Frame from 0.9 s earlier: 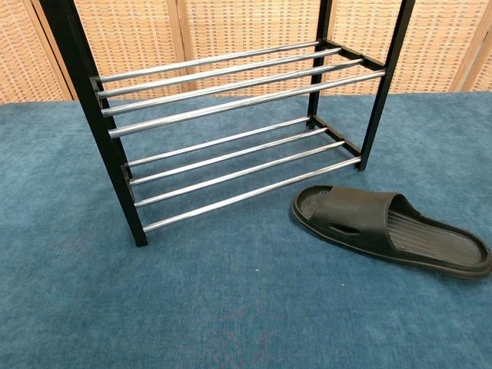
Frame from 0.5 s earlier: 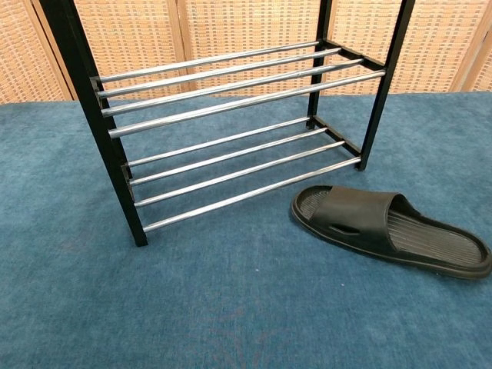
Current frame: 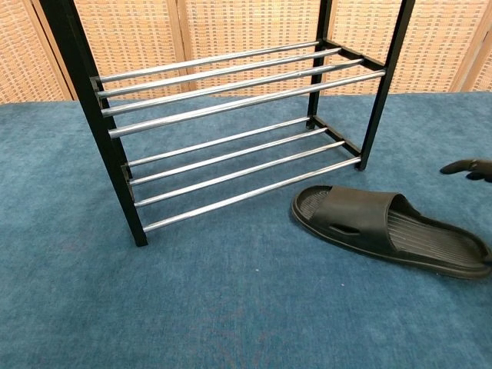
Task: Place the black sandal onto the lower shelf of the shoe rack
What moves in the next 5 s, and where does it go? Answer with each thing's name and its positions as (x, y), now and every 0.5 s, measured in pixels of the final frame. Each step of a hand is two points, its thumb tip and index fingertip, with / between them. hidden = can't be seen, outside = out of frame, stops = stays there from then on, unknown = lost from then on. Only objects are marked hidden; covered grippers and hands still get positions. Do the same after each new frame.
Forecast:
black sandal: (388, 231) (388, 228) (387, 228) (386, 224) (370, 206) (332, 178) (310, 161) (291, 147) (284, 144) (283, 147) (283, 148)
five-fingered robot hand: (484, 262)/(440, 171) (442, 272)/(410, 184) (419, 271)/(397, 191) (415, 262)/(400, 194) (398, 241)/(389, 182) (352, 212)/(356, 159) (317, 189)/(337, 148) (292, 170)/(324, 135) (285, 164)/(327, 120) (281, 160)/(326, 117) (302, 181)/(327, 122)

